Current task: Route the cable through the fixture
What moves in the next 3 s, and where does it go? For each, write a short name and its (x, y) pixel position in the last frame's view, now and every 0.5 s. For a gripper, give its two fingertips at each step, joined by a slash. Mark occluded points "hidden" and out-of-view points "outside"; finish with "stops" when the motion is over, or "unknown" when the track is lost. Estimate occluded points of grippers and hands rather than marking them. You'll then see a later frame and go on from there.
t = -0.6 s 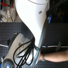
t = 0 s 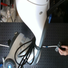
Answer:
robot gripper: (21, 50)/(22, 48) (20, 49)/(21, 47) (20, 48)/(20, 46) (19, 49)/(19, 47) (17, 52)/(18, 51) (15, 54)/(15, 52) (14, 54)/(15, 52)

